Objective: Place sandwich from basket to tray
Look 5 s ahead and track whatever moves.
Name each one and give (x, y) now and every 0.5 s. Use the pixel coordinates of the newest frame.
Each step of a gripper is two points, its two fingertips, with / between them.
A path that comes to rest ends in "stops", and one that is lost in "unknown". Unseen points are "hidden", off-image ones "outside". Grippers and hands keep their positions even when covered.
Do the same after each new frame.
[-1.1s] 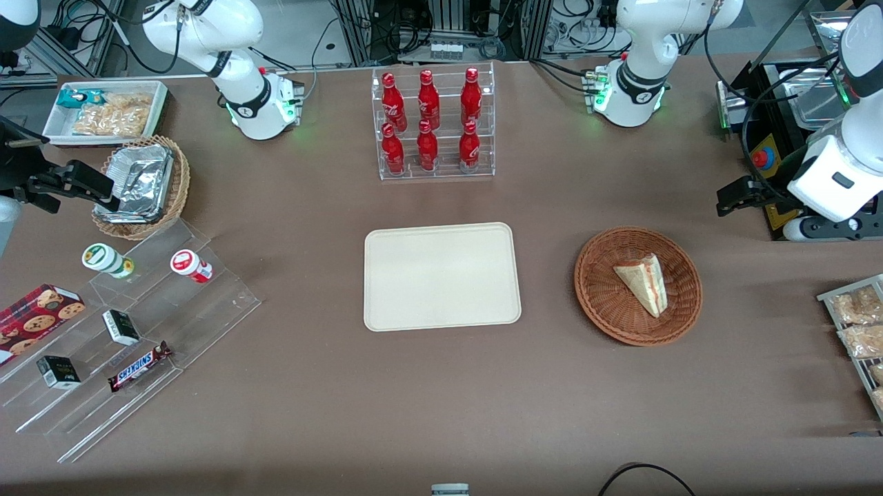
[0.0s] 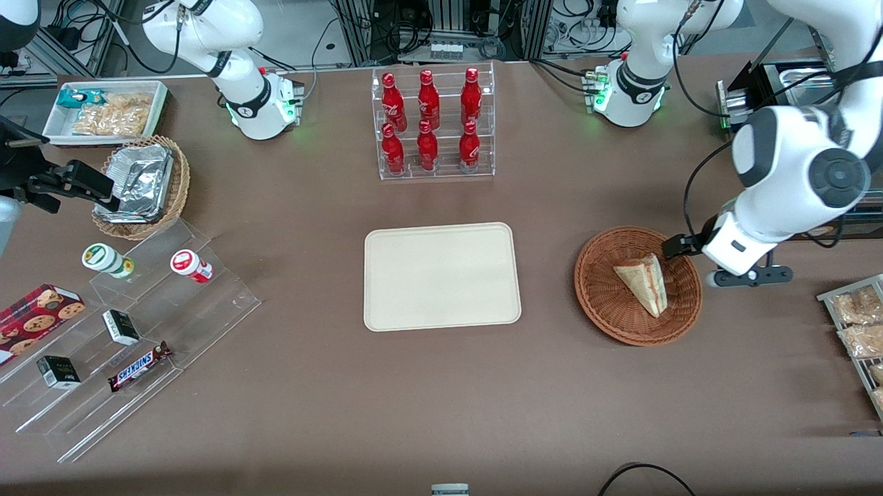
wrapped triangular sandwich: (644, 284) (644, 284) (644, 284) (644, 284) (644, 284) (647, 284) (620, 279) (575, 284) (517, 286) (474, 283) (441, 279)
gripper: (669, 256)/(712, 252) (651, 262)/(688, 253) (644, 269)/(674, 249) (638, 279)/(666, 257) (633, 280)/(659, 258) (641, 277)/(652, 268) (624, 257)/(633, 254) (575, 263)/(582, 262) (512, 267)/(518, 266) (466, 265)/(471, 263) (436, 261)/(442, 260)

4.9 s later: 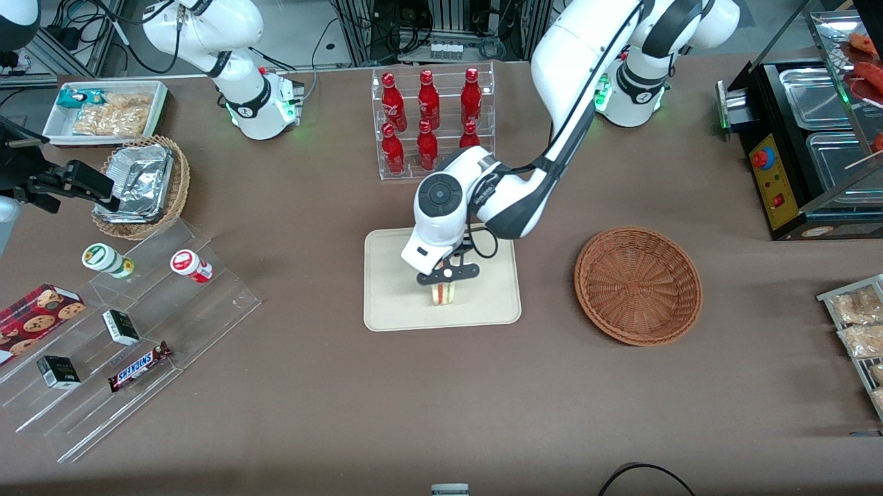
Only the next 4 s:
gripper: (440, 261)/(446, 260) (434, 260)/(439, 259) (418, 261)/(446, 257) (434, 259)/(473, 251) (481, 269)/(521, 255) (545, 272)/(587, 260) (616, 247)/(661, 239) (677, 209)/(726, 208) (710, 199)/(762, 199)

